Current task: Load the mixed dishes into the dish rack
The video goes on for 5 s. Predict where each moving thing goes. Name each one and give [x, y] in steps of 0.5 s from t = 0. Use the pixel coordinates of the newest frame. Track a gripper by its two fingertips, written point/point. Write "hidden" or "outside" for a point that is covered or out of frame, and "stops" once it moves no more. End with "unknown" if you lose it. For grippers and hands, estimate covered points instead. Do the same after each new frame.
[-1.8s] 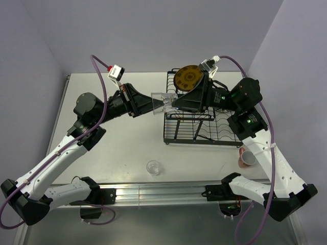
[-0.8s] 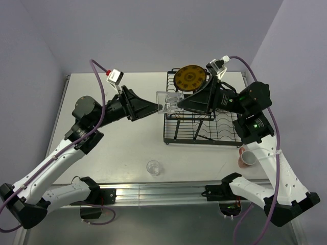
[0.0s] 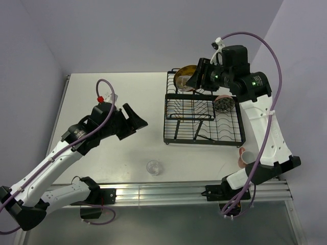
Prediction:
clear drinking glass: [186, 83] [189, 86] [189, 87] [186, 93] [189, 95] [189, 97] [189, 97] [189, 96] stops
robot's left gripper: [135, 130]/[146, 123] [136, 133]/[147, 126] [136, 133]/[147, 126] [135, 135]/[147, 128] [135, 136]/[146, 129] [134, 137]/[146, 130] [133, 137]/[145, 130] [133, 141]/[145, 134] [134, 144]/[146, 137] [137, 158]/[147, 153] [141, 168]/[151, 165]
robot's right gripper: [187, 83]/[196, 84] [189, 85]/[200, 86] [189, 87]/[200, 87] [183, 93]/[194, 92] [186, 95]/[197, 94] [186, 97]/[197, 95] [185, 97]/[196, 96] [183, 98]/[199, 96] [182, 97]/[199, 95] [190, 86]/[209, 85] [198, 101]/[216, 101]

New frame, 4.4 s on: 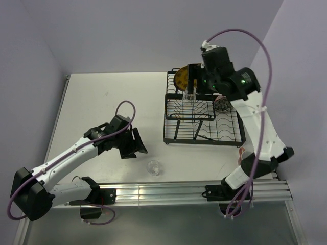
clear drinking glass: [154, 168] [154, 168] [154, 166] [160, 137] [166, 124] [170, 118] [180, 95] [194, 94] [194, 101] [191, 105] [190, 106]
robot's left gripper: [136, 156]/[146, 151] [140, 167]/[150, 163] [148, 168]/[149, 167] [157, 130]/[158, 130] [168, 125]/[169, 125] [165, 119]/[166, 119] [133, 129]/[143, 118] [133, 138]/[144, 127] stops
robot's right gripper: [188, 88]/[206, 87] [198, 98]/[217, 98] [189, 115]/[201, 115] [177, 117]/[185, 116] [177, 124]/[176, 124] [176, 120]/[174, 121] [182, 83]/[191, 85] [193, 93]/[204, 94] [188, 100]/[200, 100] [186, 106]/[197, 105] [185, 107]/[196, 106]

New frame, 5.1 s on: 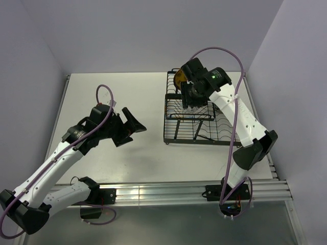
pink mug: hidden hidden [247, 158] [247, 158] [247, 158] [247, 158] [247, 158] [247, 158] [246, 157] [248, 155] [255, 117]
robot's left gripper: [132, 138]/[145, 128] [131, 138]/[144, 128] [130, 141]/[142, 131] [132, 132]/[146, 125] [129, 137]/[143, 133] [126, 139]/[140, 137] [130, 134]/[145, 137] [130, 135]/[146, 138] [128, 132]/[145, 135] [133, 133]/[150, 135] [130, 116]/[148, 116]
robot's right gripper: [185, 107]/[196, 106] [183, 107]/[199, 105] [187, 97]/[205, 96] [242, 110]/[258, 120] [238, 147]/[249, 158] [244, 149]/[251, 161] [249, 153]/[254, 165] [244, 161]/[247, 172] [245, 162]/[247, 168] [249, 162]/[249, 165] [256, 140]/[257, 143]

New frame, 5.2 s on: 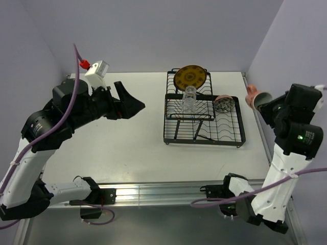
pink mug: [258, 99] [214, 86] [178, 98] [176, 99] [168, 99] [165, 99] [164, 98] [161, 99] [158, 101] [159, 104] [160, 101]
robot's left gripper: [129, 104]/[145, 104] [153, 100]/[156, 89] [156, 113]/[155, 97] [157, 118]/[157, 102] [158, 115]/[158, 100] [157, 105]/[157, 103] [157, 103]/[157, 101] [154, 109]/[150, 102] [152, 110]/[149, 106] [153, 115]/[151, 110] [155, 111]/[155, 109]
robot's right gripper: [260, 106]/[262, 109] [211, 81]/[214, 81] [182, 96]/[185, 95] [184, 90]/[187, 89] [171, 91]/[174, 89] [169, 93]/[172, 91] [169, 92]/[172, 90] [163, 94]/[166, 93] [161, 96]/[164, 94] [162, 99]/[165, 97] [166, 98]/[170, 96]

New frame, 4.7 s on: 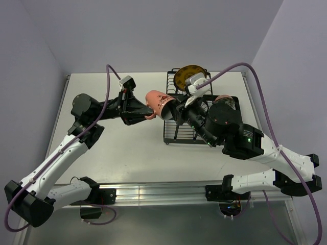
pink mug: [160, 105] [160, 97] [144, 75] [134, 95] [146, 99] [161, 104] [167, 108] [170, 112] stops
robot's left gripper: [154, 113]/[153, 112] [154, 105]/[154, 103] [145, 82]/[145, 80] [129, 107]/[131, 107] [148, 106]/[150, 106] [160, 112]/[162, 112] [165, 115]/[167, 115] [168, 119]/[169, 119] stops
robot's right gripper: [164, 99]/[167, 97] [161, 102]/[176, 94] [183, 103]/[202, 95] [235, 99]/[251, 96] [250, 104]/[264, 103] [254, 107]/[267, 107] [259, 107]/[271, 108] [259, 107]/[271, 108] [254, 107]/[267, 108] [251, 108]/[265, 108] [248, 107]/[262, 108]

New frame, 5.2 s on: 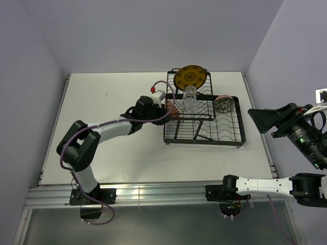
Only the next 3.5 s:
pink mug: [171, 111] [170, 111] [170, 112] [171, 114] [173, 115] [182, 118] stops
robot's left gripper: [168, 119]/[169, 119] [167, 118]/[168, 119] [168, 119]/[169, 120] [169, 119]/[170, 119] [168, 117]/[172, 118] [167, 116]/[174, 118] [153, 110]/[161, 110] [129, 103]/[139, 100]
robot's right gripper: [247, 107]/[261, 108] [245, 107]/[259, 108] [243, 107]/[258, 107] [241, 107]/[256, 108] [239, 107]/[255, 108] [237, 107]/[253, 107] [226, 110]/[244, 110] [191, 131]/[210, 128]

